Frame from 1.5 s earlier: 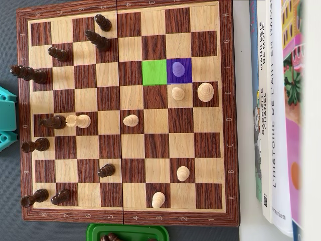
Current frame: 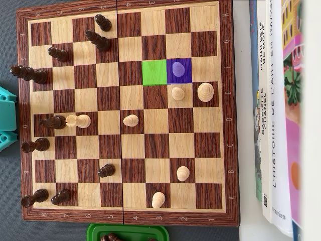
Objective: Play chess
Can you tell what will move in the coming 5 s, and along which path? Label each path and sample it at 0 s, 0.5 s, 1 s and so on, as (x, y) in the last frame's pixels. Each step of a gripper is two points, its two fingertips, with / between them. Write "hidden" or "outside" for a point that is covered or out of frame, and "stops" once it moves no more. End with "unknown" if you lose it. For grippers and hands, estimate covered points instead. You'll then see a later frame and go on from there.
gripper: outside outside outside outside (69, 2)/(74, 56) (133, 32)/(138, 63) (134, 39)/(139, 63) (154, 37)/(158, 59) (170, 40)/(173, 61) (177, 54)/(179, 74) (181, 55)/(183, 74)

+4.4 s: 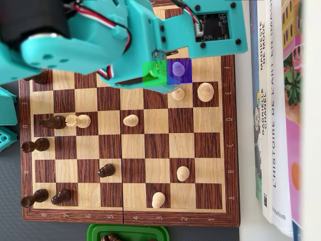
white pawn: (179, 69) (179, 69) (179, 69) (179, 69) (179, 69) (179, 69) (179, 69) (179, 68) (164, 64) (146, 63) (146, 62)
gripper: (177, 53)/(179, 73) (182, 54)/(184, 73) (181, 55)/(183, 74) (181, 55)/(183, 69) (180, 62)/(181, 75) (180, 62)/(181, 75) (180, 62)/(180, 67) (180, 62)/(180, 67) (169, 56)/(169, 60) (144, 57)/(145, 61) (147, 56)/(147, 60)

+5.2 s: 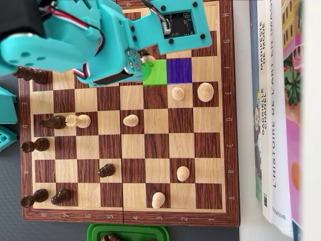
white pawn: (148, 62) (149, 68) stops
gripper: (148, 55)/(149, 60) (149, 62)/(150, 66) (149, 62)/(150, 66) (149, 62)/(150, 66) (150, 62)/(152, 71) (150, 60)/(152, 70) (132, 56)/(134, 67) (100, 82)/(101, 95) (78, 105)/(78, 117) (82, 113)/(81, 125) (100, 113)/(100, 126)

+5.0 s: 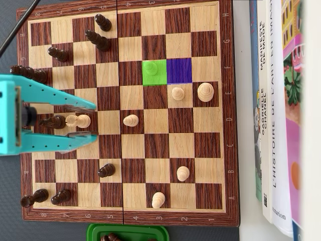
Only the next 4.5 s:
gripper: (100, 113)/(100, 126) (100, 107)/(100, 122) (53, 101)/(54, 121) outside outside outside outside outside stops

